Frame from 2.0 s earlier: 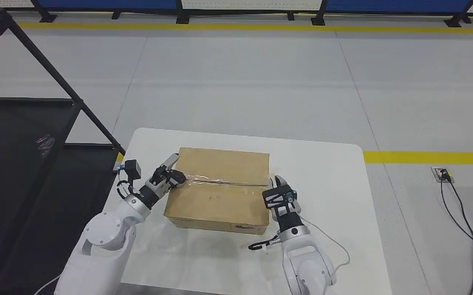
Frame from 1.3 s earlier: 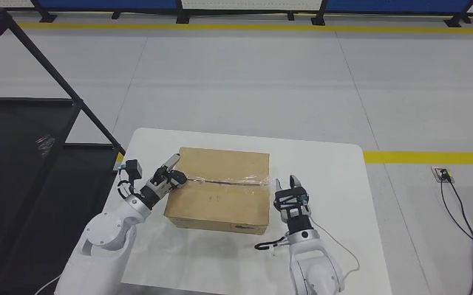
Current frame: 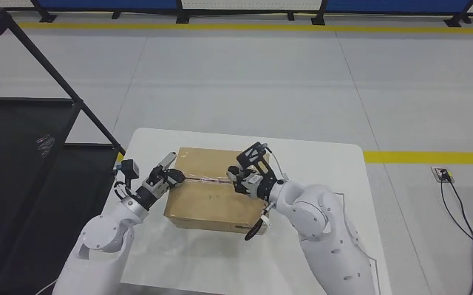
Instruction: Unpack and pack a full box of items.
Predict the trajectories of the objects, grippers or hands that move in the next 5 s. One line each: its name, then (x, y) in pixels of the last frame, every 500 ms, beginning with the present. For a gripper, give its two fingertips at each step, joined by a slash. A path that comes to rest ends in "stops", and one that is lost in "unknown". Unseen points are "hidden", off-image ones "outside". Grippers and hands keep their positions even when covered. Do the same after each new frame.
robot's left gripper: (180, 173)/(172, 152) (181, 174)/(174, 152) (181, 174)/(174, 153) (180, 174)/(172, 153) (179, 175)/(171, 154) (176, 173)/(168, 153) (164, 171)/(153, 150) (156, 173)/(147, 152) (158, 174)/(153, 155) stops
robot's right gripper: (226, 173)/(226, 173) (231, 180)/(231, 180) (240, 181)/(240, 181) (244, 179)/(244, 179) (255, 181)/(255, 181) (271, 179)/(271, 179) (267, 181)/(268, 181) (274, 161)/(274, 161) (260, 165)/(260, 165) (254, 166)/(254, 166) (251, 176)/(252, 176)

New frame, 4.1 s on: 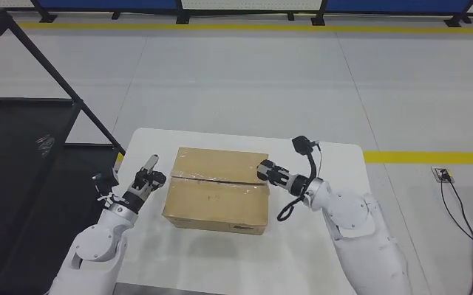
robot's left gripper: (160, 175)/(155, 155) (159, 174)/(154, 155) (160, 174)/(155, 155) (155, 175)/(149, 156) (148, 179)/(139, 160) (141, 183)/(130, 164) (136, 187)/(124, 168) (139, 186)/(129, 167) (143, 184)/(133, 166) (146, 183)/(137, 164) (148, 182)/(140, 163)
robot's right gripper: (256, 166)/(257, 166) (253, 170)/(253, 170) (251, 176)/(251, 176) (238, 176)/(238, 176) (219, 173)/(219, 173) (200, 173)/(200, 173) (185, 175)/(186, 175) (182, 180)/(183, 180) (192, 182)/(193, 182) (206, 182)/(207, 182) (225, 183)/(225, 183)

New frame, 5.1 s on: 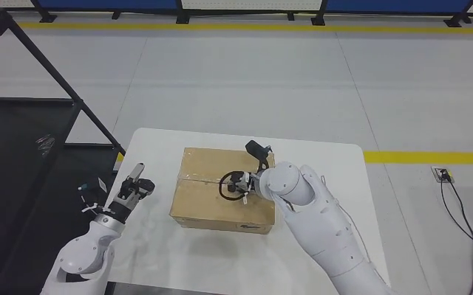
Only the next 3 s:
robot's left gripper: (148, 182)/(140, 163) (150, 182)/(142, 163) (155, 179)/(149, 160) (158, 178)/(154, 159) (161, 179)/(157, 160) (162, 179)/(159, 160) (156, 175)/(150, 155)
robot's right gripper: (229, 182)/(229, 182) (247, 177)/(247, 177) (266, 178)/(266, 179) (280, 180)/(280, 180) (279, 181)/(279, 181) (285, 179)/(285, 179) (303, 164)/(307, 183)

